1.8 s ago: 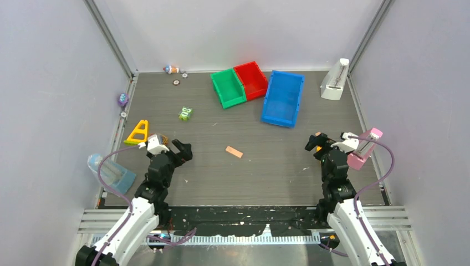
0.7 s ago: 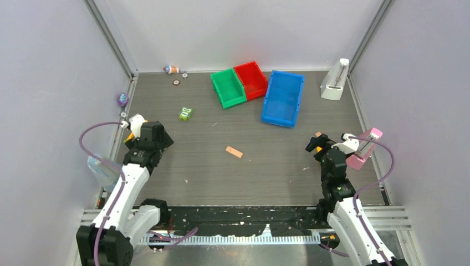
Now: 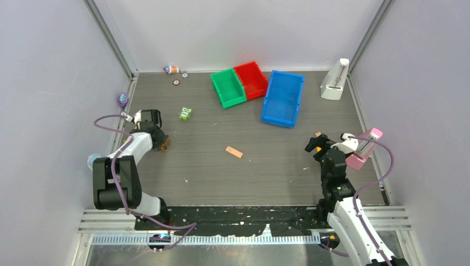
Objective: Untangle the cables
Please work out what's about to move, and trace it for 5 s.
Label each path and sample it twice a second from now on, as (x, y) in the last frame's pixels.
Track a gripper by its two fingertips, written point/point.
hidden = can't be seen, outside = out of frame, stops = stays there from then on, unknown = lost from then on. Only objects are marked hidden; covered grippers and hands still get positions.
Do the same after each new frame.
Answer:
yellow cable: (164, 144) (203, 141) (228, 140) (228, 143) (229, 142) (230, 141) (233, 139) (237, 136) (236, 135) (233, 137) (226, 143)
orange cable: (164, 144) (202, 140) (228, 139) (227, 142) (228, 140) (229, 139) (231, 137) (233, 135) (232, 134) (229, 137) (221, 145)
dark purple cable: (164, 144) (203, 141) (228, 140) (228, 143) (229, 142) (230, 141) (234, 139) (239, 136) (238, 136) (235, 138) (228, 143)
yellow-orange cable: (164, 144) (203, 141) (229, 141) (229, 144) (230, 143) (231, 143) (234, 140) (239, 136) (238, 136) (234, 137) (228, 142)
robot's left gripper: (161, 142)/(161, 141) (202, 137)/(202, 137) (228, 132)/(229, 132) (212, 129)/(226, 128) (215, 137)/(224, 135) (225, 137)/(226, 137) (217, 135)/(218, 135) (211, 134)/(211, 134) (215, 134)/(215, 134) (216, 136)/(217, 136) (202, 132)/(219, 130)
robot's right gripper: (312, 139)/(330, 149) (292, 138)/(310, 142) (246, 130)/(259, 124) (240, 138)/(252, 133) (231, 138)/(239, 135) (232, 139)/(233, 139) (246, 132)/(247, 132) (247, 131)/(262, 129) (238, 138)/(251, 135) (238, 137)/(249, 135) (235, 140)/(236, 139)

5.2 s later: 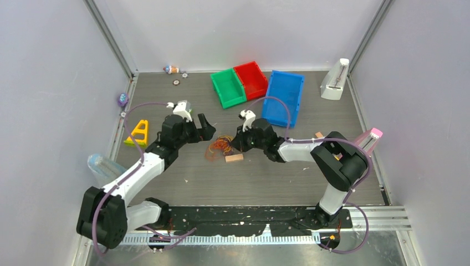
yellow cable: (224, 145) (225, 146) (226, 148) (226, 148) (227, 144) (239, 137) (236, 140) (229, 147) (229, 146) (227, 140) (222, 138)
dark purple cable: (226, 146) (227, 147) (227, 148) (228, 148) (229, 144) (242, 137) (238, 140) (232, 147) (231, 146) (235, 139) (236, 137)
yellow-orange cable: (225, 144) (227, 146) (228, 148) (228, 148) (229, 143) (242, 135) (238, 139) (231, 146) (231, 145) (236, 139) (238, 137)
robot's left gripper: (196, 131)/(215, 129) (203, 137)/(219, 137) (214, 138)/(227, 139) (209, 141)/(221, 142) (216, 145)/(216, 145) (193, 142)/(194, 141) (202, 140)/(205, 140) (214, 142)/(226, 145) (228, 141)/(228, 141) (198, 136)/(199, 136) (188, 136)/(188, 136)
robot's right gripper: (231, 143)/(232, 143) (231, 141)/(242, 135) (233, 140)/(244, 136) (230, 143)/(231, 142) (233, 142)/(233, 141) (265, 128)/(266, 128) (247, 131)/(248, 131) (236, 136)/(237, 136) (238, 137)/(238, 137) (265, 129)/(266, 129) (265, 128)/(266, 128)

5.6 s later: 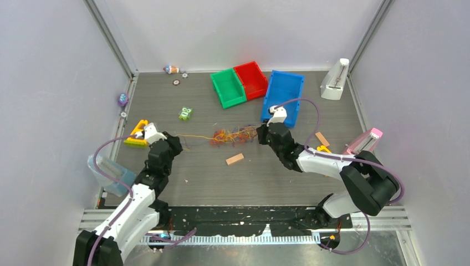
yellow cable: (217, 136) (228, 145) (233, 147) (238, 147) (236, 147) (228, 148) (222, 146) (222, 141) (220, 134) (217, 137) (201, 133)
orange cable: (224, 137) (226, 142) (230, 143) (235, 145) (235, 146) (232, 145) (227, 144) (227, 141) (233, 138) (244, 139) (244, 138)
dark purple cable: (236, 135) (232, 143) (233, 145) (236, 146) (236, 146) (227, 146) (220, 146) (226, 142) (238, 138) (244, 139) (243, 140)
yellow-orange cable: (241, 134) (234, 144) (236, 146) (242, 146) (241, 146) (232, 146) (226, 145) (232, 139) (244, 133) (250, 135) (248, 136)
robot's left gripper: (173, 139)/(177, 137) (204, 136)/(220, 139) (212, 135)/(226, 140) (219, 138)/(234, 144) (230, 141)/(242, 147) (225, 145)/(225, 145) (227, 143)/(227, 143) (218, 138)/(219, 138) (184, 136)/(185, 136) stops
robot's right gripper: (258, 129)/(259, 129) (241, 134)/(242, 134) (236, 135)/(246, 130) (259, 126)/(271, 126) (260, 128)/(272, 128) (246, 136)/(257, 134) (231, 141)/(242, 138) (241, 134)/(241, 134) (270, 126)/(271, 126) (261, 129)/(262, 129) (258, 128)/(259, 128)

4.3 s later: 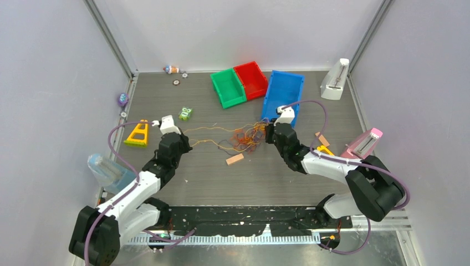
yellow cable: (217, 137) (217, 137) (175, 127) (149, 129) (174, 134) (209, 102) (218, 84) (219, 80) (220, 56) (224, 50) (228, 75)
dark purple cable: (244, 139) (243, 140) (244, 140) (244, 140) (234, 145) (235, 145) (239, 145) stops
yellow-orange cable: (251, 134) (248, 135) (247, 138) (246, 140) (233, 145) (235, 144) (240, 143) stops
robot's left gripper: (185, 137)/(186, 137) (187, 137)/(187, 137) (171, 127)/(171, 127) (136, 113)/(137, 113) (174, 115)/(174, 114) (206, 69)/(206, 69) (227, 38)/(227, 38) (226, 55)/(226, 55) (215, 27)/(216, 27) (229, 20)/(229, 20) (233, 51)/(233, 51)
robot's right gripper: (266, 127)/(267, 127) (256, 129)/(257, 129) (263, 127)/(264, 127) (270, 127)/(272, 127) (246, 135)/(247, 134) (248, 134)/(262, 127) (275, 126)/(292, 127) stops

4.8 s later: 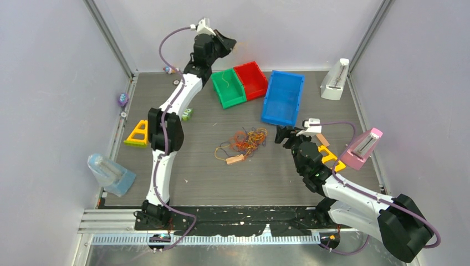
yellow cable: (228, 72) (228, 81) (227, 84) (228, 86) (228, 88) (227, 89) (217, 99) (207, 108) stops
orange cable: (245, 141) (245, 141) (245, 141) (245, 141) (245, 141) (245, 141) (245, 141) (245, 142) (245, 149) (245, 156) (248, 155)
dark purple cable: (240, 145) (240, 145) (240, 145) (240, 145) (240, 145) (240, 145) (240, 145) (240, 145) (244, 149) (247, 152) (250, 148)
yellow-orange cable: (242, 143) (242, 143) (242, 143) (242, 143) (242, 143) (242, 143) (242, 144) (241, 145) (241, 153) (242, 160) (245, 157)
green bin: (228, 88) (228, 88) (228, 88) (228, 88) (228, 88) (227, 89) (216, 99) (205, 110) stops
red bin: (251, 80) (251, 80) (251, 80) (251, 80) (251, 80) (249, 81) (240, 92) (231, 104) stops
robot's left gripper: (234, 40)/(234, 40) (225, 74)/(225, 74) (216, 68)/(217, 68) (214, 77)/(224, 74) (208, 82)/(219, 79) (210, 91)/(217, 89) (195, 108)/(197, 108) (185, 112)/(202, 106) (200, 130)/(219, 129) (225, 135)/(240, 143) (228, 137)/(242, 145)
robot's right gripper: (279, 126)/(295, 127) (279, 125)/(295, 127) (279, 125)/(295, 127) (279, 126)/(295, 127) (279, 126)/(295, 127) (279, 126)/(295, 128) (274, 127)/(293, 128) (252, 130)/(271, 127) (249, 140)/(250, 140) (253, 149)/(254, 149) (255, 143)/(255, 143)

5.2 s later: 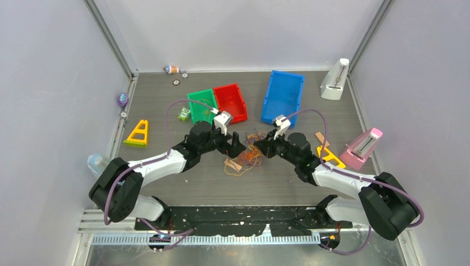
orange cable: (250, 154) (251, 154) (252, 154) (255, 153) (256, 151) (246, 144) (232, 143) (232, 141) (229, 134) (221, 126) (208, 125)
dark purple cable: (252, 147) (254, 146) (255, 146) (258, 146) (260, 146) (266, 144) (261, 146) (250, 147) (245, 144) (243, 139) (252, 135)
yellow-orange cable: (246, 156) (248, 156) (251, 155) (255, 154) (260, 153) (271, 146) (264, 147) (253, 147) (251, 144) (253, 142) (261, 137)
robot's left gripper: (232, 137)/(246, 147) (241, 140)/(251, 148) (243, 147)/(244, 148) (241, 144)/(250, 150) (244, 149)/(244, 150) (210, 136)/(210, 136) (198, 132)/(198, 132) (216, 134)/(216, 134) (225, 126)/(225, 127) (203, 114)/(204, 114) (169, 114)/(170, 114)
robot's right gripper: (255, 143)/(256, 142) (257, 142)/(257, 141) (268, 139)/(269, 139) (270, 139)/(270, 139) (272, 139)/(272, 139) (291, 135)/(292, 135) (292, 137)/(297, 138) (260, 146)/(274, 138) (241, 152)/(254, 139) (244, 143)/(260, 136) (279, 136)/(291, 136)

